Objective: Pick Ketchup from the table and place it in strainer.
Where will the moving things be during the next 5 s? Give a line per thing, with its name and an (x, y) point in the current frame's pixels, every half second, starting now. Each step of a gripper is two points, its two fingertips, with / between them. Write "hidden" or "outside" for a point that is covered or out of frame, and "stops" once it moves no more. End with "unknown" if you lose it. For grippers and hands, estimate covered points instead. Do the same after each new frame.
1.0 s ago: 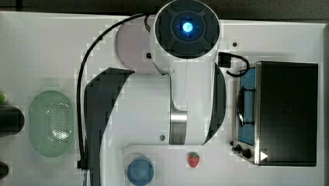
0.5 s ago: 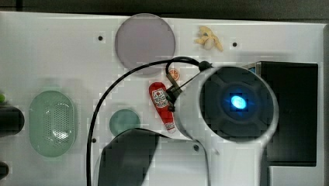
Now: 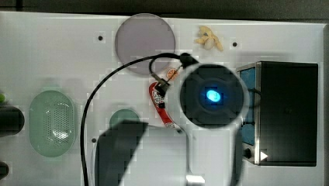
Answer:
red ketchup bottle: (162, 105) hidden hidden hidden (162, 105) (162, 104) (164, 102) (168, 95) (135, 100) (99, 106) (60, 114)
gripper: (194, 116)/(167, 94) (178, 109)/(150, 106) (177, 100)/(152, 102) (177, 102)/(154, 106) (174, 108)/(153, 112) (172, 108)/(158, 111) (176, 106)/(161, 109) (185, 98)/(166, 101) (166, 101)/(145, 103) (111, 110)/(92, 111) (62, 118)/(42, 120)

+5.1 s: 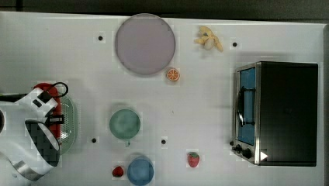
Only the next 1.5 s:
red ketchup bottle: (50, 116) (51, 114) hidden (57, 122)
gripper: (58, 120)/(38, 121) (55, 120)/(37, 119) (68, 121)/(44, 118) (67, 116)/(41, 110)

